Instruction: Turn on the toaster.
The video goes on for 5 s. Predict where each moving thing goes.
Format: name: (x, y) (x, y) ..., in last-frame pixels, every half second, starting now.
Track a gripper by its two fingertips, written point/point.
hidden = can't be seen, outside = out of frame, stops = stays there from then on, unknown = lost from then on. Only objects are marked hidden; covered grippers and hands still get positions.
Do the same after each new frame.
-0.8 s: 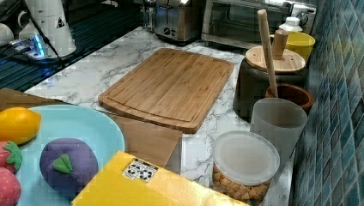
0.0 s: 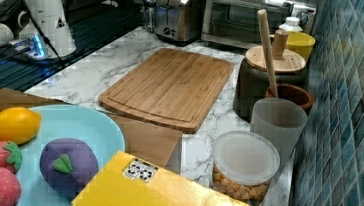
toaster lever: (166, 7) (166, 7) (166, 7) (166, 7) (166, 7) (166, 7) (166, 7) (166, 8) (166, 11) (166, 14) (166, 17)
robot gripper: outside outside outside outside outside outside outside (163, 5)/(166, 4) (163, 8)/(166, 8) (164, 12)/(167, 11) (164, 16)/(168, 16)

